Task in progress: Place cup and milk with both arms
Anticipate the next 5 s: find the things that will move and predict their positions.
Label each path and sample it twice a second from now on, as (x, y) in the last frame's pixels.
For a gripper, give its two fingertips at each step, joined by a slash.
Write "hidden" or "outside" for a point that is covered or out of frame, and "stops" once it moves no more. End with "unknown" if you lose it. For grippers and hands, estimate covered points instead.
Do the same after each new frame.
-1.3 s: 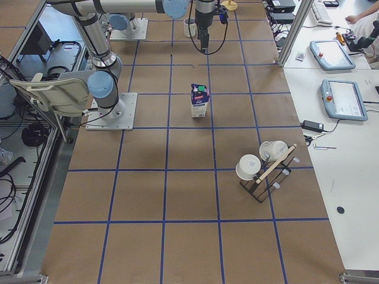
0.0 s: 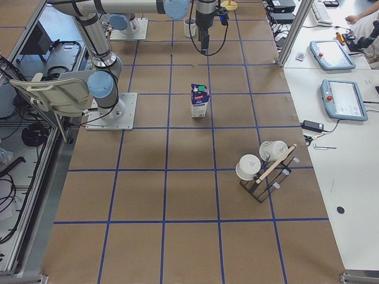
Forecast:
right gripper: (205, 50)/(204, 46) (205, 51)/(204, 47) (206, 53)/(205, 49) (209, 62)/(209, 58) (213, 75)/(212, 70) (211, 83)/(209, 77) (208, 91)/(207, 85) (205, 97)/(204, 91) stops
left gripper: outside outside outside outside outside outside outside (198, 26)/(198, 23) (199, 34)/(199, 30) outside outside

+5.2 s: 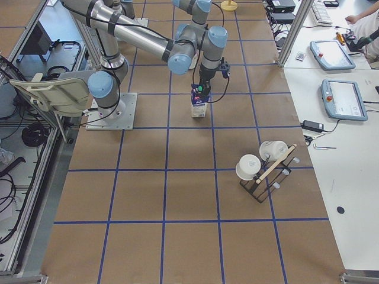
blue and white milk carton: (200, 101) (202, 98) (204, 95) (206, 83) (204, 70) (199, 65) stops
right gripper: (205, 96)/(204, 91) (207, 92)/(206, 87) (209, 87)/(208, 83) (210, 73)/(209, 69) (208, 60)/(208, 56) (204, 55)/(203, 52) (203, 54)/(202, 50) (202, 53)/(202, 49) (205, 52)/(204, 48) stops

